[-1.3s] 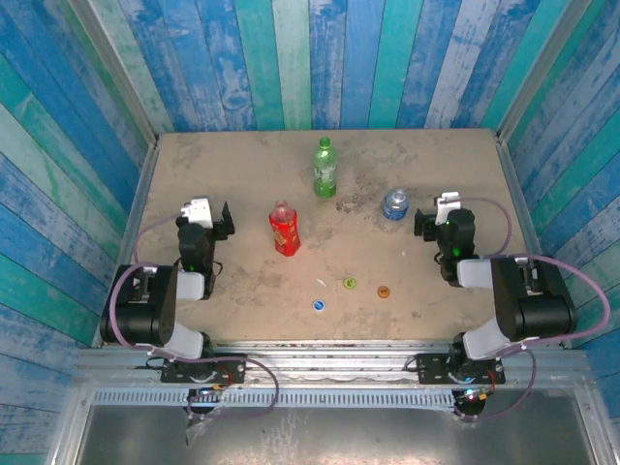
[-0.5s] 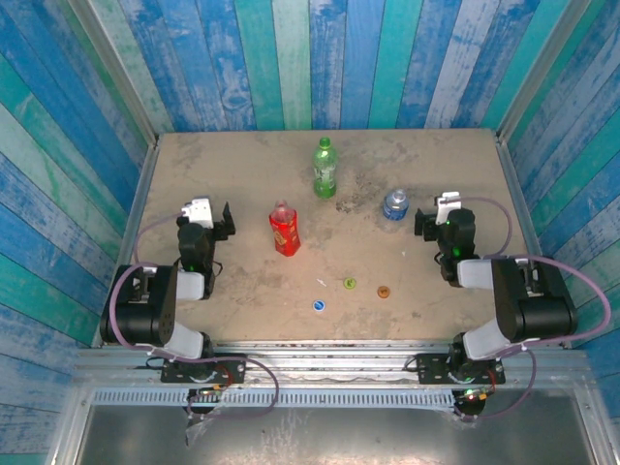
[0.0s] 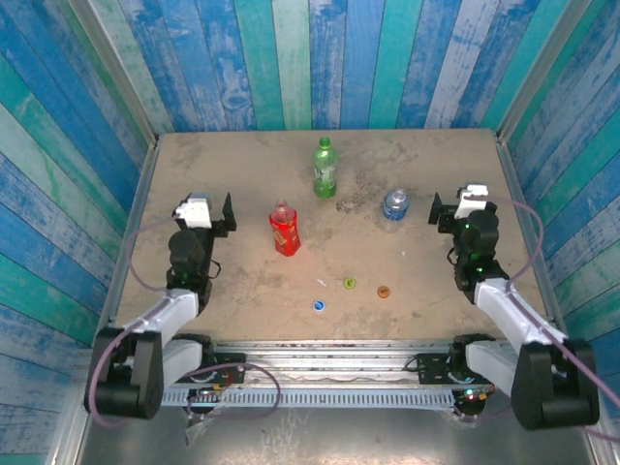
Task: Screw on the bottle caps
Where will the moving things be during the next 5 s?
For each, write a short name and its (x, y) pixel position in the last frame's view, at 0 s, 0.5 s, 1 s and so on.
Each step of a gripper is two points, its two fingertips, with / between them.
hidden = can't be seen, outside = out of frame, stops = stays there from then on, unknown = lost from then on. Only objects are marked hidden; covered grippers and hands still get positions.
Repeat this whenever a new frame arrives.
red-labeled bottle: (285, 231) (285, 231) (285, 231) (285, 231) (285, 230) (306, 220) (313, 225) (319, 230) (321, 231) (322, 232) (323, 240)
robot's left gripper: (193, 195)/(228, 196) (228, 214)/(262, 225) (254, 228)/(283, 246) (256, 228)/(285, 247) (258, 229)/(286, 248) (267, 228)/(294, 247) (303, 213)/(325, 239) (313, 214)/(328, 232) (316, 211)/(329, 227) (318, 211)/(329, 225) (321, 221)/(330, 234)
robot's right gripper: (438, 195)/(476, 197) (373, 190)/(409, 172) (289, 227)/(312, 201) (273, 218)/(287, 202) (276, 212)/(283, 205) (297, 203)/(306, 196) (316, 211)/(325, 207) (316, 211)/(325, 207) (316, 211)/(325, 207) (315, 211)/(325, 207) (340, 222)/(361, 213)

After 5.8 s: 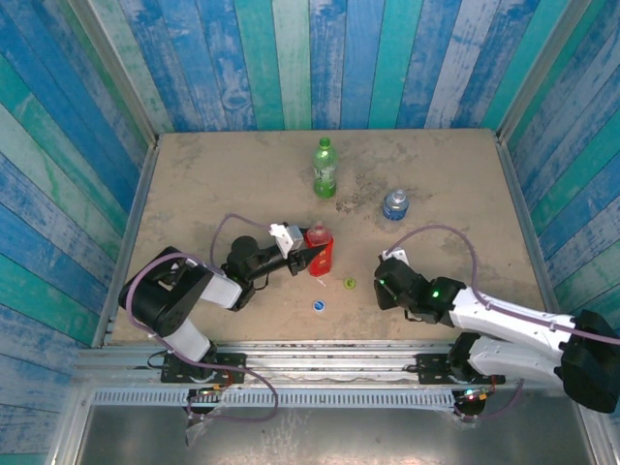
robot's right gripper: (376, 286)/(392, 282) (376, 291)/(391, 287) (376, 292)/(387, 290) (373, 286)/(382, 283) (356, 253)/(365, 250) (331, 228)/(340, 224) (317, 229)/(325, 224) (315, 229)/(323, 223) (314, 228)/(322, 222) (313, 235)/(324, 226) (316, 237)/(332, 224)

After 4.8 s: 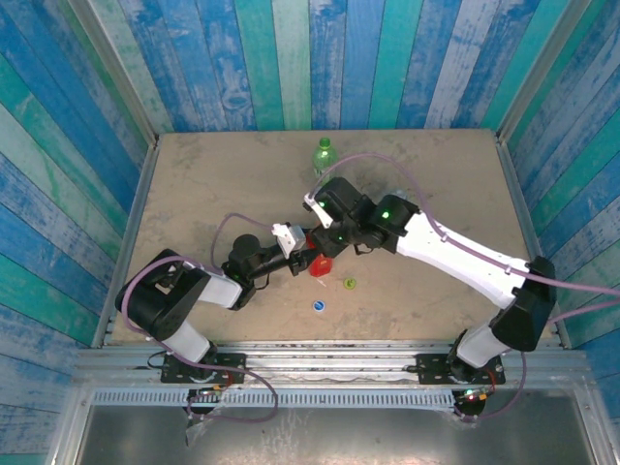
robot's right gripper: (313, 242)/(329, 228) (319, 225)/(329, 219) (319, 225)/(327, 221) (321, 225)/(326, 223) (324, 240)/(330, 237) (320, 219)/(325, 217) (326, 240)/(328, 239) (321, 220)/(327, 218) (326, 233)/(328, 232) (335, 237)/(348, 223) (336, 261)/(336, 234)

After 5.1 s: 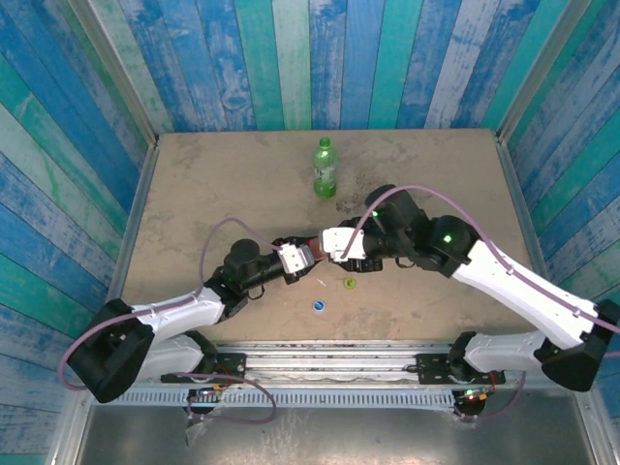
robot's left gripper: (317, 240)/(324, 257) (317, 241)/(324, 259) (316, 242)/(323, 259) (316, 242)/(323, 259) (311, 232)/(320, 249) stops
robot's right gripper: (333, 260)/(331, 236) (327, 256)/(325, 242) (326, 254)/(324, 241) (325, 254)/(323, 243) (320, 240)/(325, 230) (320, 230)/(334, 219) (332, 248)/(330, 221) (326, 247)/(322, 234) (321, 237)/(325, 227) (323, 238)/(336, 221) (332, 241)/(329, 221)

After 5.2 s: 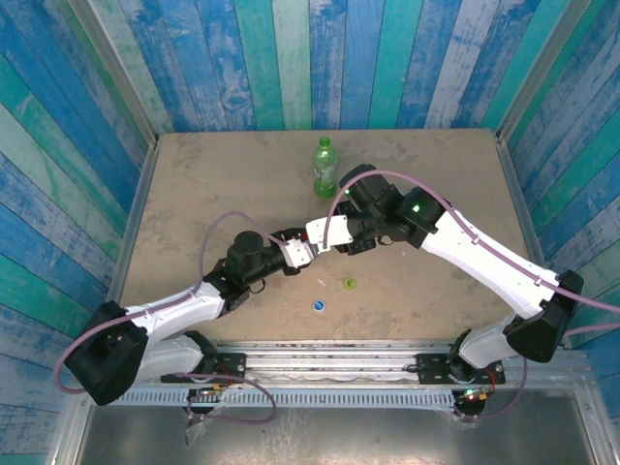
robot's right gripper: (332, 242)/(327, 224) (334, 250)/(328, 233) (330, 244)/(328, 233) (328, 234)/(336, 228) (341, 250)/(345, 223) (333, 240)/(330, 227) (329, 238)/(331, 228) (318, 244)/(332, 231) (337, 246)/(334, 219) (333, 244)/(328, 229) (330, 240)/(331, 229)

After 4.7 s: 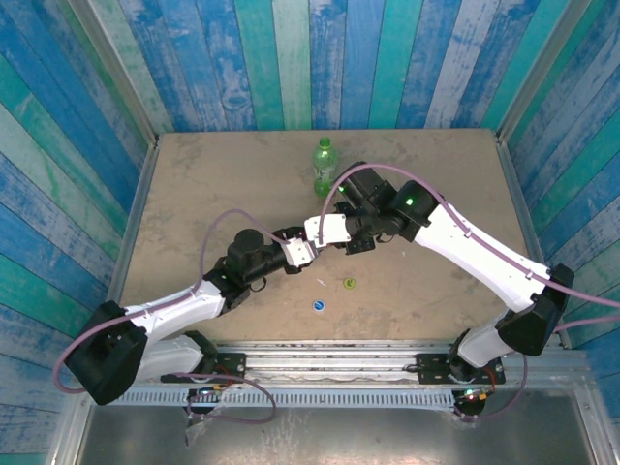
robot's right gripper: (332, 242)/(329, 232) (326, 239)/(333, 233) (331, 245)/(348, 227) (335, 246)/(334, 217) (329, 241)/(327, 230) (323, 235)/(330, 228) (328, 239)/(344, 212) (341, 241)/(348, 207) (334, 249)/(333, 228) stops

